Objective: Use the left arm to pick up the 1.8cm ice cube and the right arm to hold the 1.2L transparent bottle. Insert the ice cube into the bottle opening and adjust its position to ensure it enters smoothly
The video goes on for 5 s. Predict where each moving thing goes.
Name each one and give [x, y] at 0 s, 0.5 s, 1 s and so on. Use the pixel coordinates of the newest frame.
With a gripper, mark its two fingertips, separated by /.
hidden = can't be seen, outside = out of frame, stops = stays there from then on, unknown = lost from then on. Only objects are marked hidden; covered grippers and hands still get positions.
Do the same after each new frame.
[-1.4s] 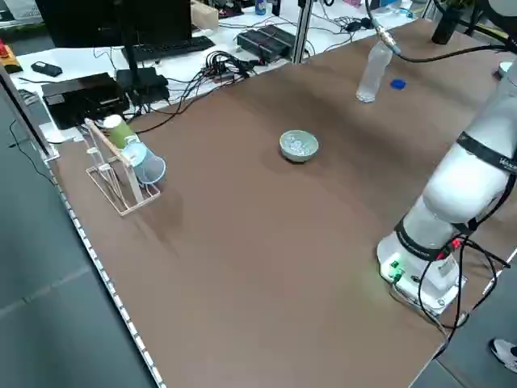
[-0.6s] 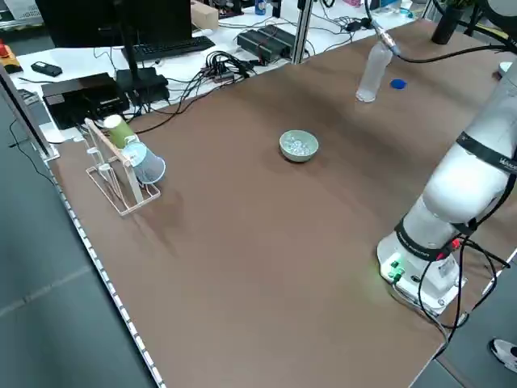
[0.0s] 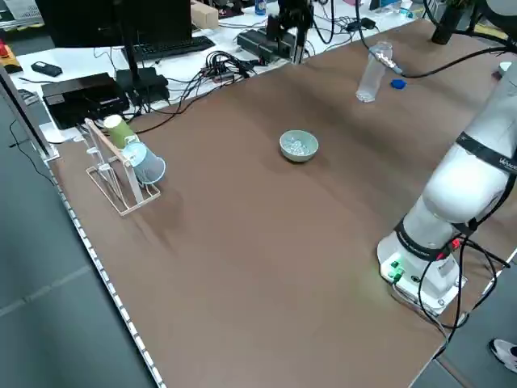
clear ice cube: [299, 147] [299, 147] [299, 147] [299, 147] [299, 147] [299, 147] [299, 147] [299, 147] [299, 147] [298, 139] [297, 126]
left gripper: [277, 52]/[301, 44] [282, 78]/[304, 70] [286, 105]/[308, 96] [291, 132]/[311, 123] [291, 140]/[311, 131] [291, 148]/[310, 137] [291, 151]/[308, 141] [292, 152]/[306, 145] [293, 151]/[304, 145] [293, 143]/[302, 137] [292, 130]/[301, 124]
right gripper: outside outside outside [390, 46]/[399, 61] [383, 53]/[394, 70] [377, 59]/[390, 78] [374, 61]/[386, 80] [371, 63]/[384, 81] stops

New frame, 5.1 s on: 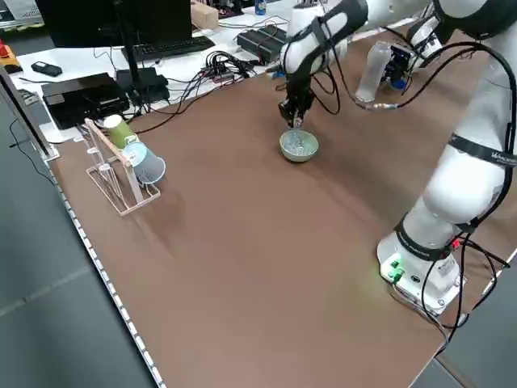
clear ice cube: [296, 123] [317, 93] [337, 62] [357, 37] [379, 31] [384, 35] [384, 40] [384, 42] [384, 43] [384, 44] [378, 59]
left gripper: [292, 127]/[301, 121] [313, 96]/[320, 91] [334, 65]/[340, 60] [356, 39]/[360, 34] [378, 33]/[380, 28] [383, 38]/[385, 32] [383, 42]/[386, 37] [383, 43]/[386, 38] [384, 44]/[386, 38] [385, 45]/[387, 39] [378, 43]/[382, 35]

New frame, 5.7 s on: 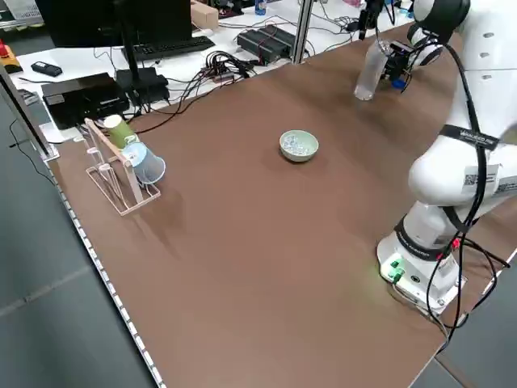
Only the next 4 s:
left gripper: [361, 39]/[372, 27] [343, 32]/[359, 22] [326, 25]/[346, 16] [308, 18]/[333, 11] [302, 15]/[328, 8] [297, 13]/[324, 6] [291, 11]/[319, 4] [286, 12]/[313, 5] [280, 13]/[308, 6]
right gripper: [371, 63]/[382, 78] [380, 48]/[393, 62] [390, 33]/[404, 46] [400, 18]/[415, 30] outside outside outside outside outside

